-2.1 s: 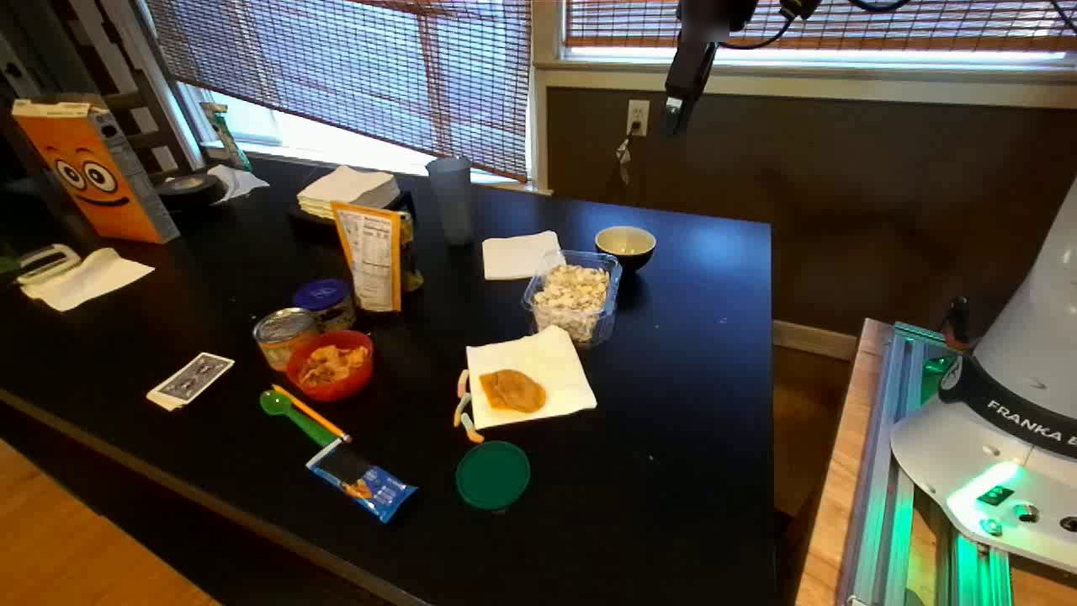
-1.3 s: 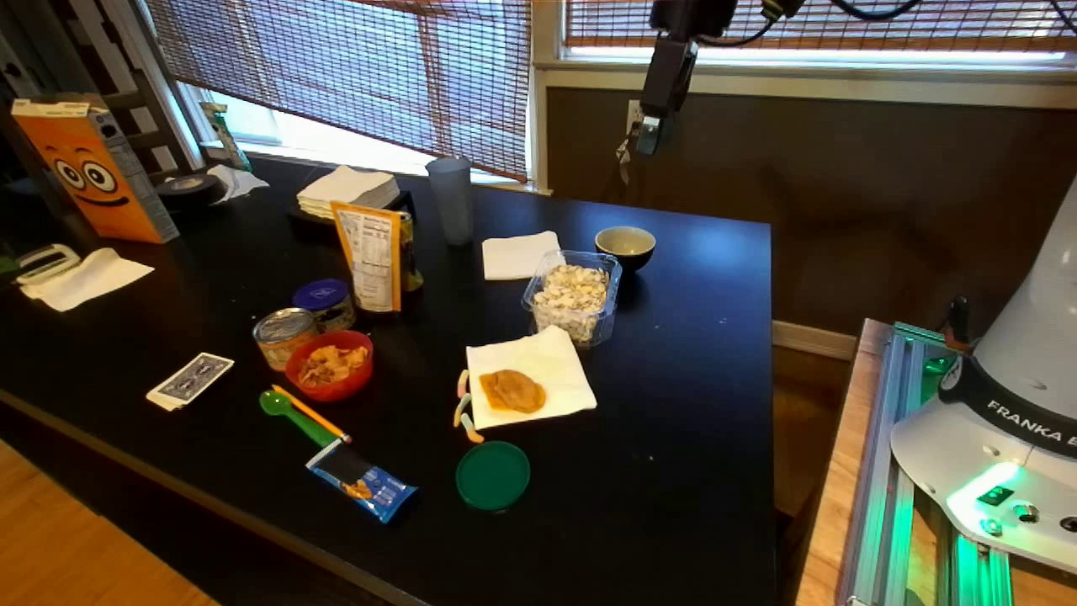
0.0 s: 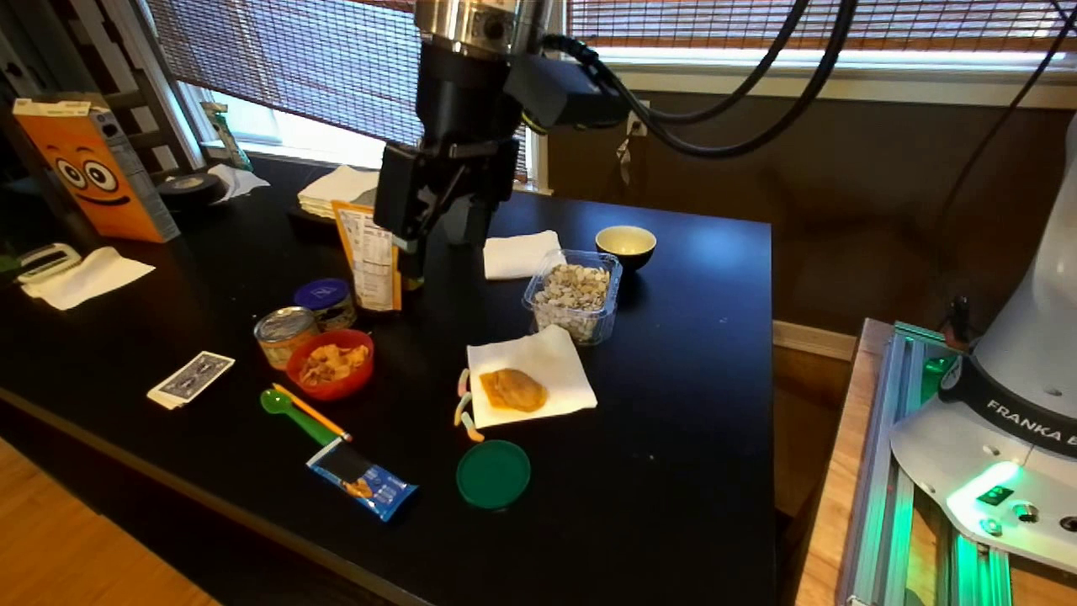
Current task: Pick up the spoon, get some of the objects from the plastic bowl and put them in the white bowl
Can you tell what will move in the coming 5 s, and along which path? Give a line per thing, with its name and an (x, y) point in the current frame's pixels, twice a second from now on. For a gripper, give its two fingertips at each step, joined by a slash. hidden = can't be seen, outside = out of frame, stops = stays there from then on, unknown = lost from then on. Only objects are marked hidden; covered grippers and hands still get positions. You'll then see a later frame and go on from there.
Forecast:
gripper: (471, 244)/(411, 271) (465, 244)/(404, 271) (440, 276)/(373, 318) (358, 342)/(270, 392) (310, 371)/(230, 423) (309, 385)/(241, 439) (312, 389)/(244, 442) (321, 407)/(268, 449) (295, 420)/(263, 446) (293, 402)/(261, 428) (297, 406)/(279, 421)

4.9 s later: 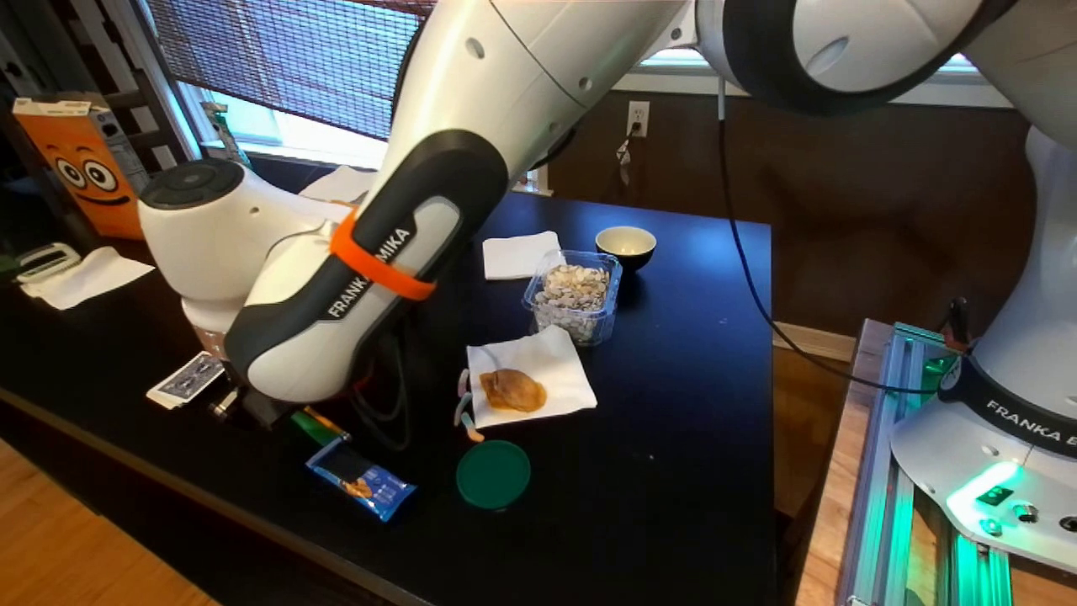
green plastic spoon: (296, 416) (296, 416) (297, 416) (298, 417) (295, 415) (274, 395) (324, 383) (364, 367) (394, 345) (424, 324) (464, 319)
gripper: (298, 403)/(273, 422) (294, 409)/(278, 422) (296, 409)/(279, 423) (303, 411)/(287, 424) (298, 417)/(288, 425) (276, 389)/(264, 398) (330, 370)/(318, 378) (373, 372)/(361, 379) (383, 355)/(371, 360) (426, 317)/(415, 320) (478, 320)/(467, 322)

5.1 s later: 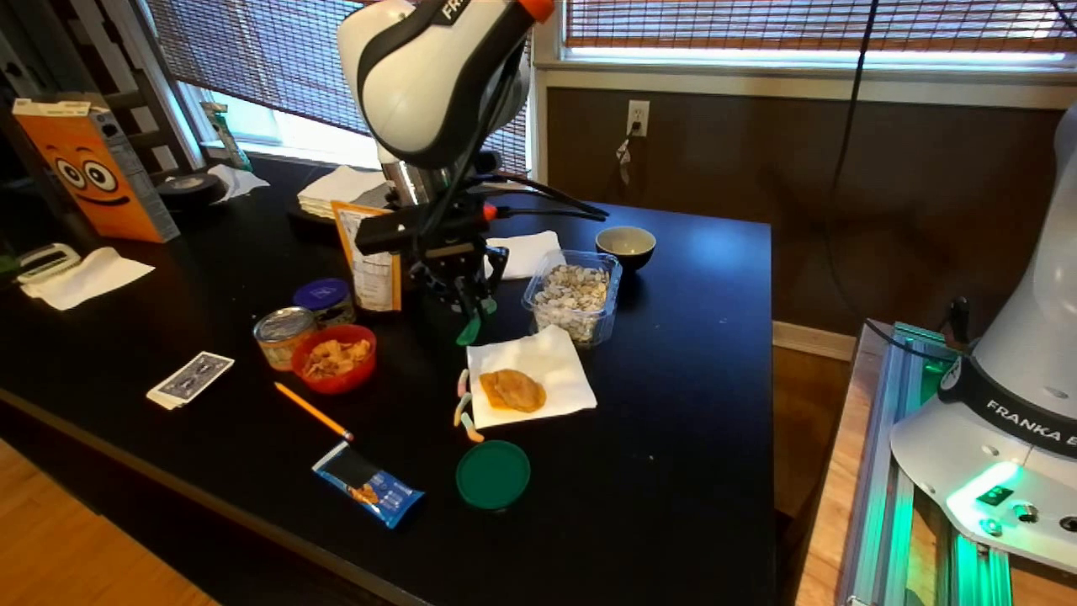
green plastic spoon: (476, 320) (477, 314) (487, 297) (507, 286) (523, 285) (539, 285) (562, 279) (586, 276) (599, 279) (575, 289) (562, 290)
gripper: (484, 319)/(473, 321) (483, 318)/(472, 319) (491, 291)/(481, 292) (524, 290)/(515, 290) (536, 296)/(527, 296) (542, 293)/(532, 294) (572, 276)/(563, 278) (600, 278)/(590, 281) (608, 285)/(598, 287) (580, 299)/(570, 299) (565, 297)/(555, 297)

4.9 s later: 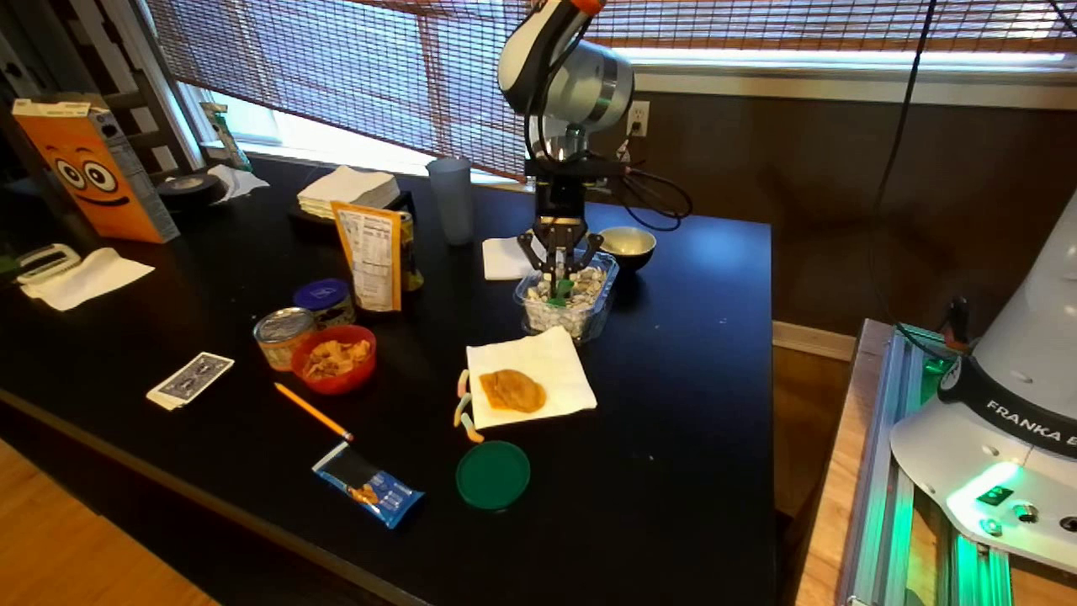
green plastic spoon: (562, 291) (560, 286) (561, 289) (565, 291) (575, 290) (582, 288) (583, 284) (586, 276) (598, 253) (607, 238) (609, 241)
gripper: (568, 299)/(558, 299) (562, 292)/(553, 291) (564, 293)/(555, 292) (568, 293)/(559, 292) (580, 288)/(572, 287) (589, 286)/(580, 286) (585, 284)/(576, 284) (588, 274)/(579, 273) (603, 254)/(594, 254) (615, 229)/(606, 228) (619, 237)/(610, 237)

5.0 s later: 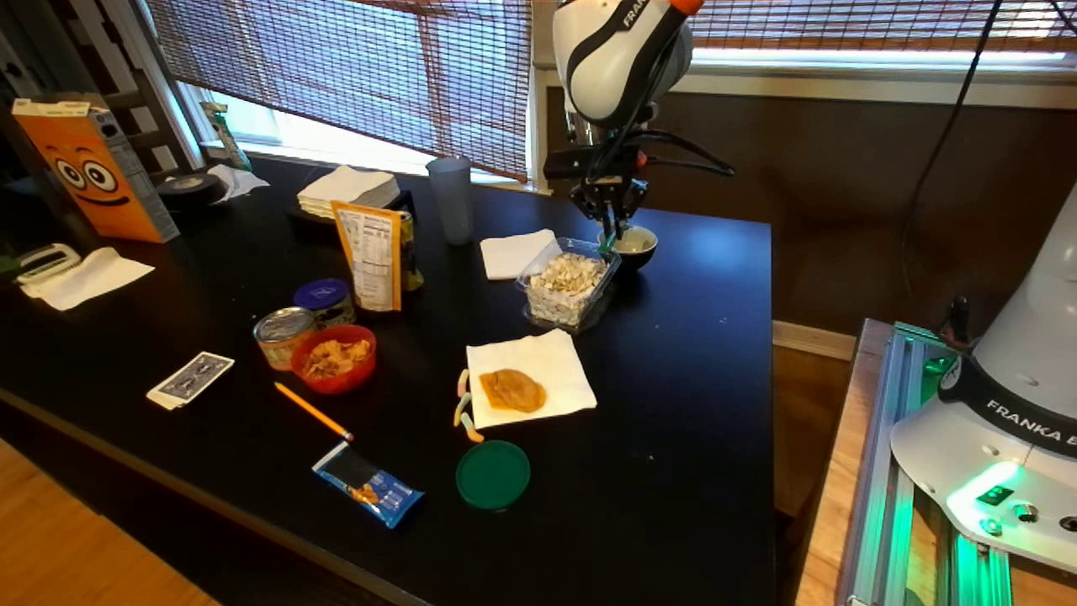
green plastic spoon: (609, 241) (614, 242) (622, 241) (627, 235) (630, 234) (632, 233) (640, 236) (643, 235) (647, 234) (645, 241) (635, 252)
gripper: (619, 237)/(610, 237) (624, 240)/(616, 241) (634, 236)/(626, 237) (635, 231)/(628, 234) (641, 229)/(634, 233) (641, 228)/(634, 233) (644, 228)/(638, 234) (649, 213)/(644, 220) (651, 221)/(646, 228) (653, 227)/(648, 235) (635, 247)/(628, 254)

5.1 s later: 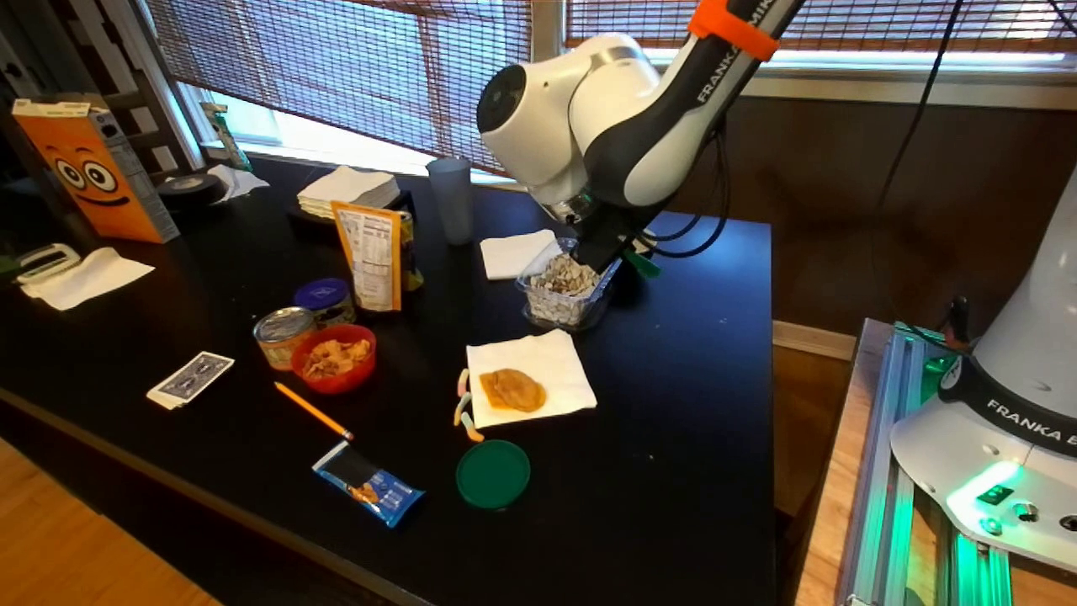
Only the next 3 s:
green plastic spoon: (631, 256) (617, 265) (600, 286) (581, 313) (567, 342) (565, 364) (565, 364)
gripper: (628, 248)/(621, 255) (600, 257)/(594, 264) (593, 267)/(587, 275) (561, 306)/(556, 314) (563, 338)/(560, 345) (565, 345)/(558, 363) (587, 286)/(566, 328)

